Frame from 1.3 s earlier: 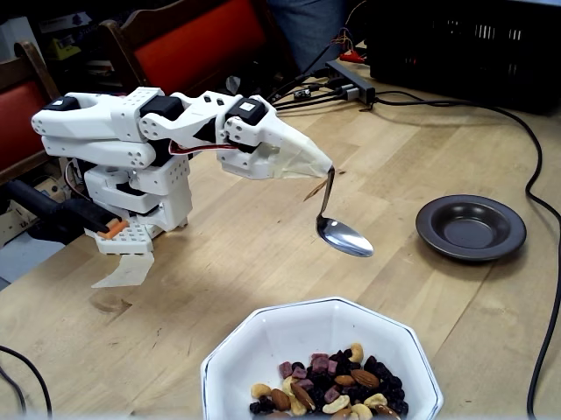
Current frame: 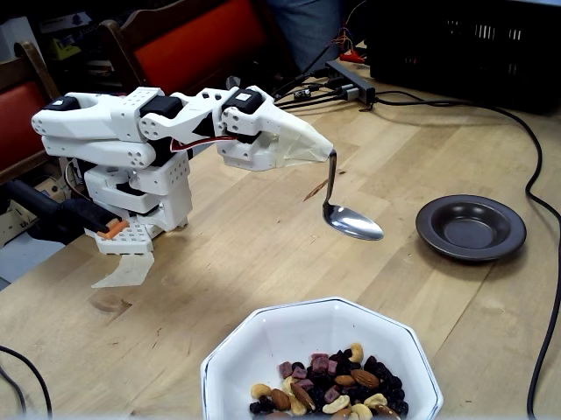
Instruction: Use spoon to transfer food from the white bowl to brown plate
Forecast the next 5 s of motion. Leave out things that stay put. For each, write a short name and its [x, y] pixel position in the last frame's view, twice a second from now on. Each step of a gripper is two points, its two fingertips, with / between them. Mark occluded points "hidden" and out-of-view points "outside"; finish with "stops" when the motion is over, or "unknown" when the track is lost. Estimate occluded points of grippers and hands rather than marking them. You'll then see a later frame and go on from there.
bent metal spoon: [347, 210] [347, 210] [347, 210] [347, 210] [347, 169] [347, 129] [375, 118] [402, 108] [422, 105] [410, 138] [393, 169]
white taped gripper: [332, 146]/[328, 157] [332, 146]/[328, 157] [332, 146]/[328, 157] [332, 146]/[328, 157] [323, 105]/[320, 116] [315, 63]/[313, 74] [341, 49]/[339, 61] [368, 34]/[366, 48] [386, 30]/[384, 44] [371, 69]/[370, 82] [358, 102]/[356, 115]

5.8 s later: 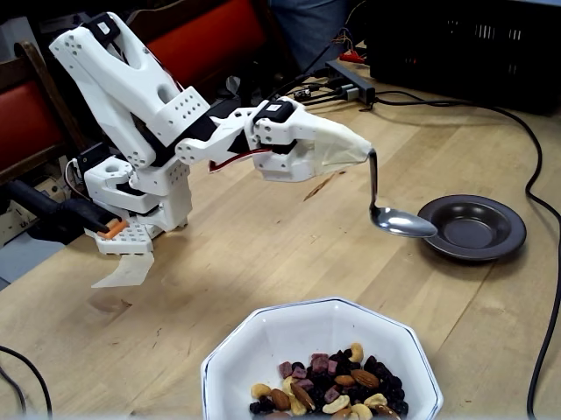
bent metal spoon: [395, 211] [377, 232] [331, 274] [284, 300] [284, 348] [281, 344] [273, 342] [276, 342] [270, 355] [265, 368] [265, 370]
white taped gripper: [370, 145]/[366, 157] [356, 159]/[351, 172] [319, 192]/[312, 205] [283, 213]/[274, 226] [291, 271]/[281, 280] [292, 263]/[282, 273] [290, 260]/[280, 269] [291, 260]/[280, 270] [286, 277]/[276, 285] [284, 294]/[273, 300] [288, 295]/[278, 302]

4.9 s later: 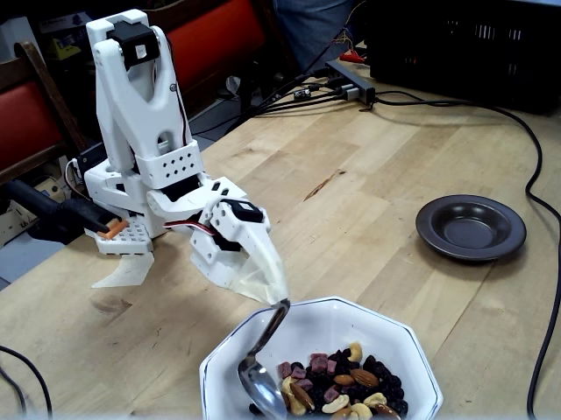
bent metal spoon: [264, 372] [267, 365] [286, 355] [314, 354] [276, 374] [250, 386] [249, 391] [257, 390] [300, 375] [323, 367] [325, 367]
small purple fruit cube: [331, 395] [331, 395] [331, 395] [331, 395] [331, 395] [331, 395] [331, 395] [333, 395] [343, 399] [352, 398] [355, 397]
purple fruit chunk: [319, 364] [319, 364] [319, 364] [319, 364] [319, 364] [319, 364] [319, 364] [324, 363] [346, 355] [361, 357] [366, 356]
white taped gripper: [287, 297]/[276, 304] [295, 286]/[284, 293] [309, 278]/[299, 286] [335, 278]/[325, 285] [306, 299]/[295, 305] [285, 318]/[274, 322] [291, 329]/[280, 333] [297, 326]/[286, 331] [326, 305]/[315, 310] [338, 293]/[328, 300] [339, 292]/[329, 300]

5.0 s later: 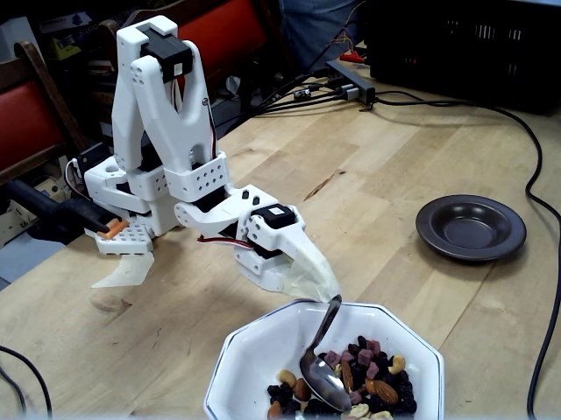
bent metal spoon: [325, 367] [325, 368] [341, 355] [358, 341] [367, 333] [383, 311] [393, 294] [376, 318] [370, 324] [370, 324] [375, 306]
white octagonal bowl of trail mix: [326, 370] [327, 370] [334, 366] [342, 361] [346, 359] stops
small purple fruit cube: [355, 397] [354, 396] [369, 385] [384, 373] [390, 366] [409, 331] [402, 319] [383, 341] [378, 345] [378, 345] [384, 327]
purple fruit chunk: [366, 356] [365, 358] [382, 345] [400, 332] [410, 324] [424, 304] [554, 334] stops
white taped gripper: [339, 292]/[329, 300] [339, 295]/[329, 302] [343, 285]/[333, 293] [347, 275]/[338, 285] [350, 270]/[341, 280] [354, 251]/[347, 262] [358, 237]/[352, 249] [355, 250]/[347, 262] [355, 255]/[347, 266] [355, 255]/[347, 266] [359, 234]/[351, 246]

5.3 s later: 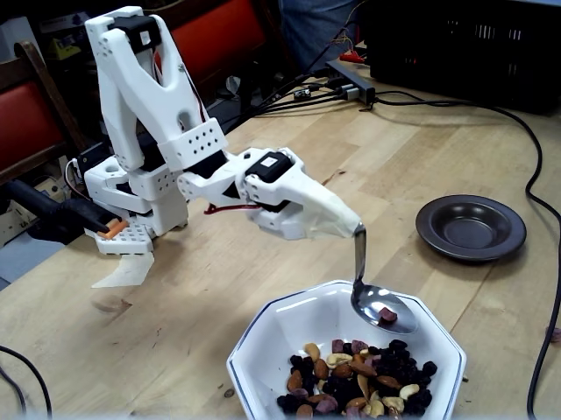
bent metal spoon: [378, 295] [383, 259] [411, 210] [427, 166] [428, 139] [435, 146] [443, 160] [445, 163] [449, 174] [454, 178] [458, 179]
small purple fruit cube: [387, 316] [392, 281] [420, 227] [436, 179] [436, 149] [442, 157] [450, 171] [452, 174] [457, 185] [462, 187] [465, 189]
white taped gripper: [361, 221]/[353, 234] [367, 186]/[359, 199] [392, 143]/[387, 155] [407, 107]/[404, 117] [407, 83]/[406, 94] [417, 91]/[415, 101] [431, 104]/[429, 115] [431, 106]/[429, 116] [435, 118]/[433, 129] stops

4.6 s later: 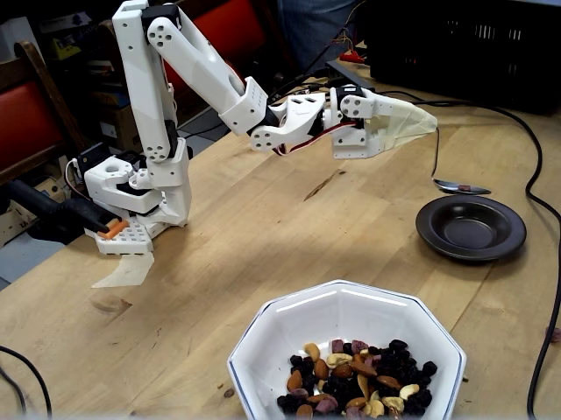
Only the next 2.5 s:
bent metal spoon: [455, 178] [458, 179] [461, 177] [460, 177] [453, 162] [451, 105]
small purple fruit cube: [464, 187] [465, 189] [462, 227] [459, 221] stops
white taped gripper: [437, 120]/[435, 129] [437, 120]/[435, 129] [437, 120]/[435, 129] [437, 120]/[435, 129] [433, 105]/[432, 116] [419, 51]/[419, 62]

